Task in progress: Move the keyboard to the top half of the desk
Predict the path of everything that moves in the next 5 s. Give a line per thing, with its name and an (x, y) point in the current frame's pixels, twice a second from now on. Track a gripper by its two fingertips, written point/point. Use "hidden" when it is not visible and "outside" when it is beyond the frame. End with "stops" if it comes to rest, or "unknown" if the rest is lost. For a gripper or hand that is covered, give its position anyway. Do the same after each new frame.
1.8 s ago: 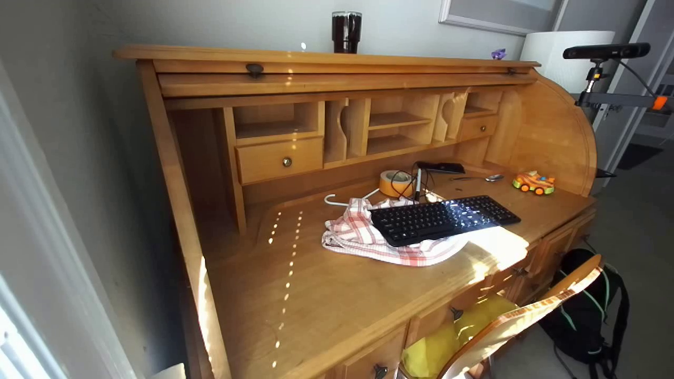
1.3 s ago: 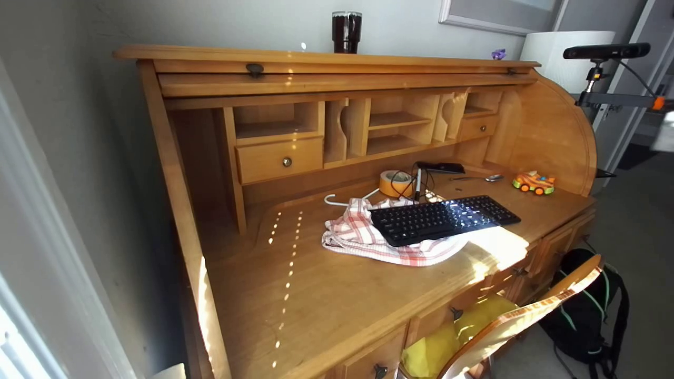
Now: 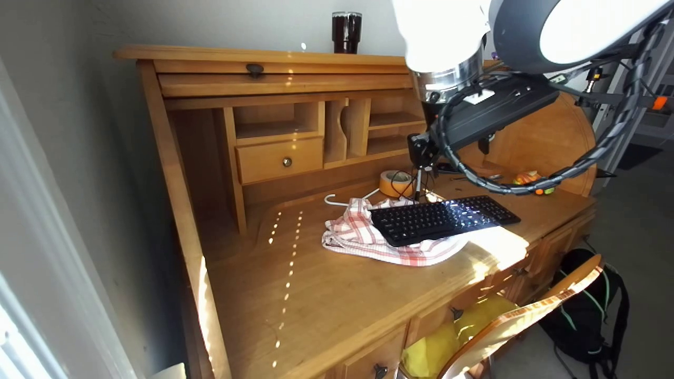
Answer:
gripper: (480, 150)/(436, 172) (476, 151)/(432, 173) (435, 168)/(398, 187) (405, 181)/(374, 200) (402, 184)/(371, 203) (403, 192)/(374, 211) (403, 205)/(374, 224) (405, 205)/(377, 225) (408, 208)/(380, 228) (408, 207)/(382, 225) (400, 213)/(388, 222)

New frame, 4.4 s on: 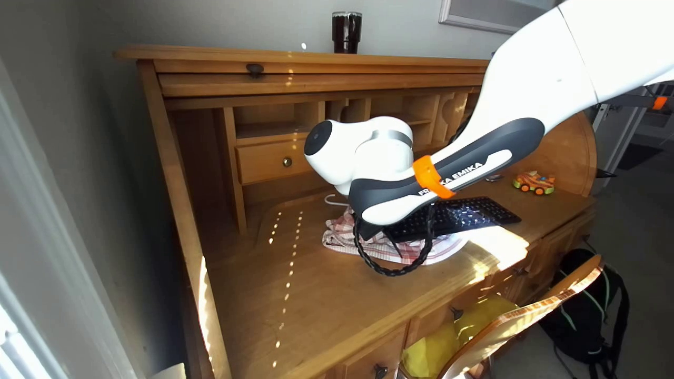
black keyboard: (448, 219) (448, 217) (451, 208) (455, 197) (462, 185) (473, 175) (480, 155) (485, 132) (512, 138) (532, 142) hidden
gripper: (408, 207)/(382, 226) (401, 213)/(387, 223) (405, 201)/(395, 209) (413, 175)/(406, 182) (422, 165)/(416, 172) (448, 136)/(442, 142) (462, 125)/(455, 131) (466, 82)/(458, 89) (473, 57)/(466, 66) (482, 21)/(473, 32) outside

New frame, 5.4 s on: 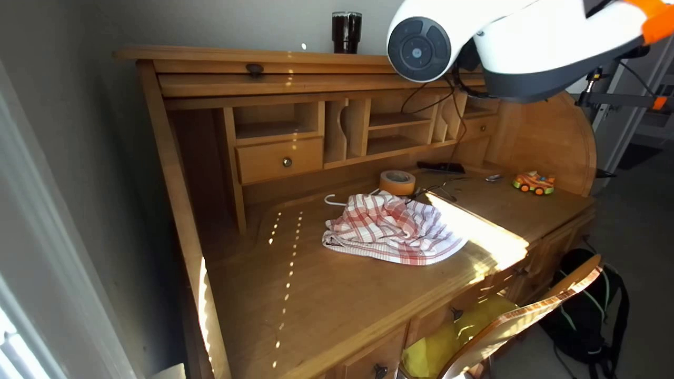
gripper: outside outside outside/(419, 4) (421, 2)/(417, 10) outside/(413, 10) outside/(406, 22) (431, 2)/(409, 38) (441, 12)/(415, 44) (441, 20)/(413, 46) (435, 25)/(405, 48) (432, 23)/(401, 44)

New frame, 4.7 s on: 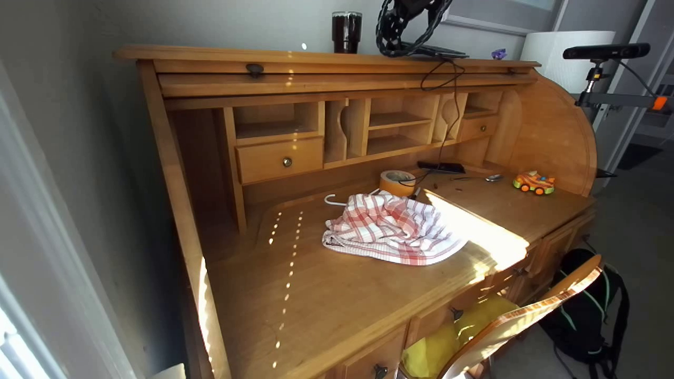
gripper: (432, 26)/(402, 47) (433, 28)/(408, 44) (427, 54)/(420, 57) (423, 50)/(423, 50) (438, 41)/(438, 41) (453, 56)/(452, 56) (446, 69)/(446, 69) (440, 68)/(439, 68) (438, 64)/(438, 64) (445, 54)/(445, 54) (441, 54)/(441, 54)

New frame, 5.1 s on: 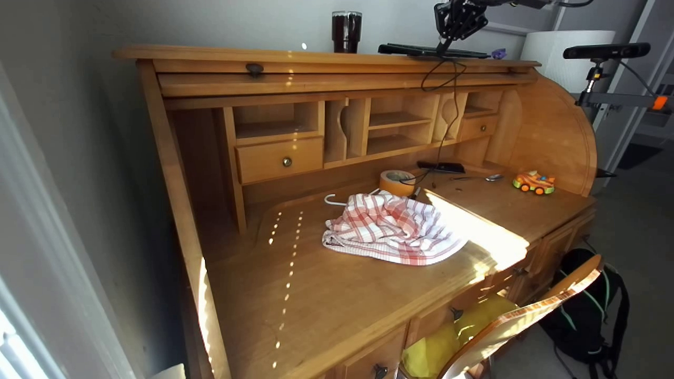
gripper: (440, 53)/(440, 53) (435, 54)/(435, 54) (430, 49)/(430, 49) (423, 48)/(423, 48) (426, 44)/(426, 44) (439, 51)/(438, 51) (437, 53)/(436, 53) (429, 54)/(429, 54) (425, 49)/(424, 49) (420, 47)/(420, 47) (417, 47)/(416, 47)

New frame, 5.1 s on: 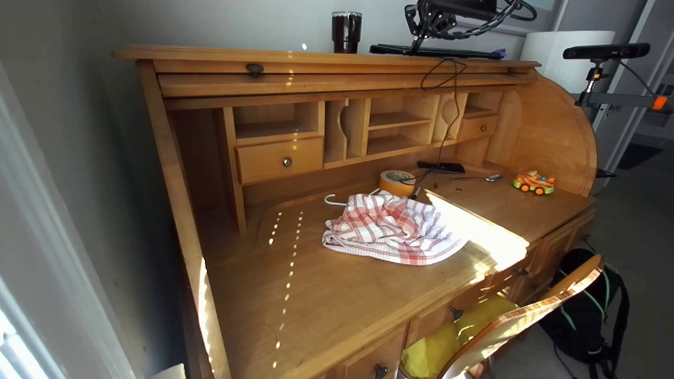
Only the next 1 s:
gripper: (416, 47)/(415, 47) (425, 44)/(423, 44) (495, 43)/(470, 44)

